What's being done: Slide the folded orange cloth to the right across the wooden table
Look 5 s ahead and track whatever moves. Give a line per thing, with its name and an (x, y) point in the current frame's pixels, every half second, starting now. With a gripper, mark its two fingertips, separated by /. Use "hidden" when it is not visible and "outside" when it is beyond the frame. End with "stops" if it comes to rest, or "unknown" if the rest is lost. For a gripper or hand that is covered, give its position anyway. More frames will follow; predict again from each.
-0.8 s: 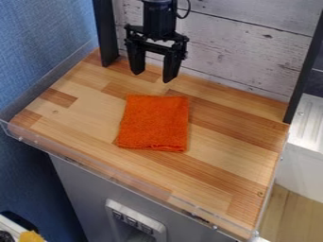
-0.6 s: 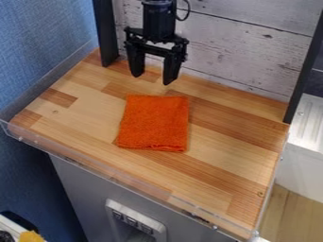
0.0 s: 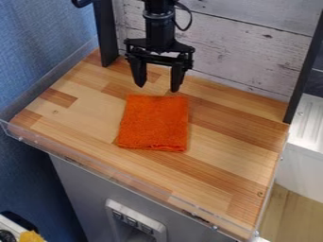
folded orange cloth: (154, 123) (154, 123) (154, 123) (154, 123) (154, 123) (156, 123) (166, 124) (177, 124) (190, 128) (201, 134) (209, 137)
black robot gripper: (141, 87)/(174, 92) (146, 95)/(181, 97) (150, 100)/(174, 102) (155, 110)/(163, 111) (150, 121)/(155, 121) (156, 126)/(161, 126) (168, 130)/(174, 130) (181, 134)/(187, 134) (195, 139)/(200, 140) (202, 145)/(210, 148) (200, 135)/(223, 143)

